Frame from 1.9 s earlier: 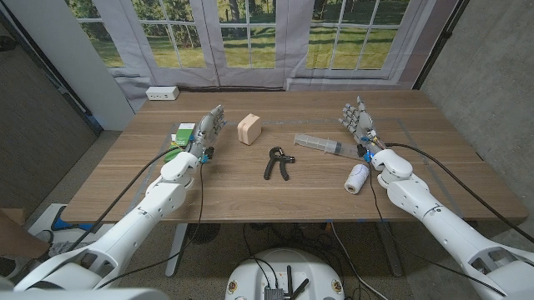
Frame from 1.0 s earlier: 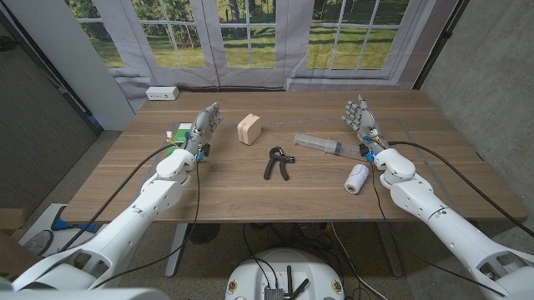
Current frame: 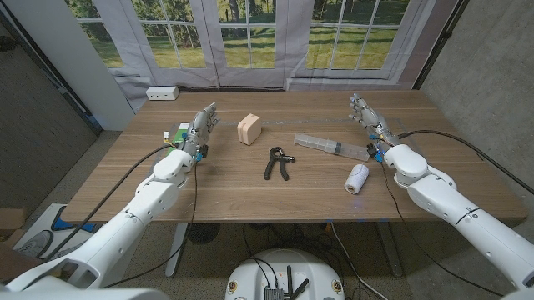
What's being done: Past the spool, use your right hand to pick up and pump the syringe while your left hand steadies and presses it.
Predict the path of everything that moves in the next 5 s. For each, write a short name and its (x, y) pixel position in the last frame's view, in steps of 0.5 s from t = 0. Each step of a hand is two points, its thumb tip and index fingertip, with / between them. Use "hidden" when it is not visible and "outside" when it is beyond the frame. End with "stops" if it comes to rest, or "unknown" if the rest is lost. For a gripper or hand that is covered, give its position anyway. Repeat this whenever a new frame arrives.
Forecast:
left hand: (214, 103)/(215, 109) (212, 103)/(213, 108) (211, 103)/(212, 108) (210, 104)/(211, 109) (210, 105)/(211, 110) (209, 106)/(211, 110) (209, 107)/(212, 110) (209, 108)/(212, 112) stops
right hand: (355, 95)/(351, 99) (348, 99)/(350, 97) (341, 107)/(351, 98) (340, 115)/(350, 102) (338, 123)/(349, 105) (337, 130)/(348, 107) (335, 137)/(347, 113) (336, 144)/(348, 119) (335, 150)/(346, 124) (335, 152)/(346, 129) (337, 154)/(345, 132)

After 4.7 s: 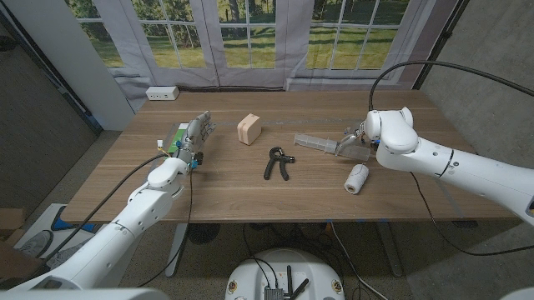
right hand: (335, 153)/(345, 131) (337, 154)/(345, 133) (340, 155)/(345, 134) (342, 155)/(346, 136) (344, 156)/(347, 137) (346, 156)/(347, 138) (347, 156)/(347, 140) (348, 155)/(347, 142) (348, 155)/(347, 142) (348, 152)/(347, 140) (348, 148)/(348, 135)

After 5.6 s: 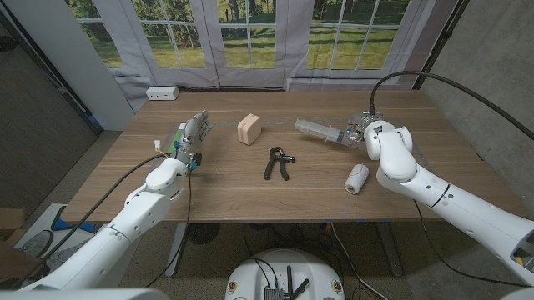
large clear plastic syringe: (334, 135) (333, 128) (332, 124) (330, 120) (327, 116) (324, 112) (320, 110) stops
left hand: (205, 111)/(207, 115) (208, 102)/(209, 107) (218, 90)/(218, 95) (228, 81)/(227, 85) (237, 76)/(234, 75) (246, 72)/(243, 69) (256, 67)/(252, 62) (266, 69)/(263, 61) (275, 73)/(274, 62) (280, 78)/(275, 67) (285, 82)/(282, 71)
right hand: (348, 142)/(349, 130) (347, 137)/(348, 124) (345, 135)/(344, 122) (342, 132)/(343, 119) (340, 129)/(340, 116) (335, 126)/(337, 112) (332, 125)/(334, 111) (330, 124)/(332, 111) stops

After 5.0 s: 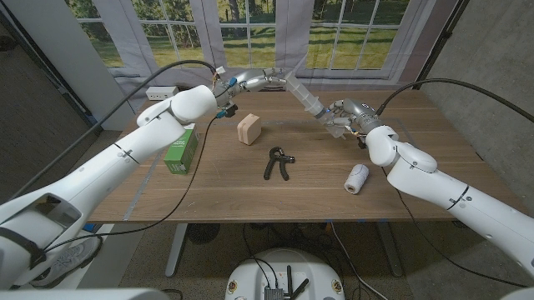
left hand: (285, 82)/(282, 71) (289, 84)/(285, 73) (290, 85)/(285, 74) (291, 87)/(288, 75) (291, 89)/(291, 78) (293, 90)/(292, 79) (294, 91)/(293, 81) (295, 92)/(295, 82) (297, 93)/(297, 83) (299, 95)/(300, 85) (300, 97)/(304, 87)
right hand: (327, 123)/(328, 110) (327, 123)/(328, 110) (327, 124)/(328, 110) (327, 124)/(328, 110) (325, 123)/(327, 109) (323, 122)/(326, 108) (322, 122)/(324, 107) (320, 121)/(323, 106) (319, 121)/(323, 106) (319, 119)/(322, 104) (318, 117)/(322, 102)

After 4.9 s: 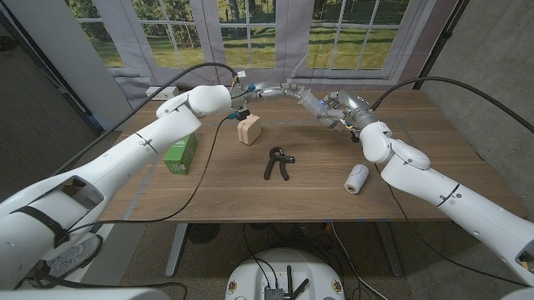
left hand: (300, 97)/(304, 88) (300, 97)/(303, 87) (299, 96)/(302, 86) (297, 93)/(300, 83) (291, 86)/(293, 77) (285, 79)/(282, 70) (275, 77)/(271, 69) (265, 75)/(259, 69) (255, 74)/(248, 69) (246, 77)/(240, 74) (237, 82)/(232, 79)

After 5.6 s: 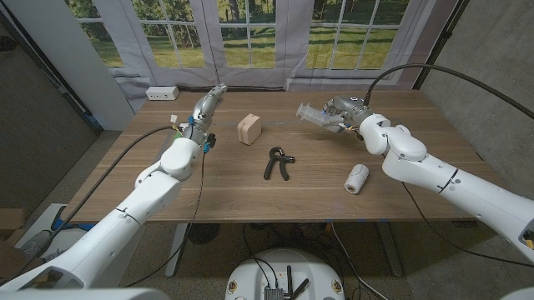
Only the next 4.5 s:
large clear plastic syringe: (321, 118) (322, 121) (322, 124) (322, 127) (323, 131) (323, 133) (323, 135) stops
left hand: (226, 87)/(223, 86) (218, 91)/(217, 94) (214, 98)/(213, 103) (212, 103)/(212, 108) (213, 106)/(213, 111) (214, 107)/(214, 112) (213, 108)/(214, 114) (212, 110)/(212, 115) stops
right hand: (325, 125)/(324, 110) (326, 127)/(324, 113) (327, 128)/(323, 115) (327, 131)/(322, 118) (328, 133)/(322, 121) (328, 135)/(321, 122) (328, 137)/(321, 124) (327, 138)/(319, 125) stops

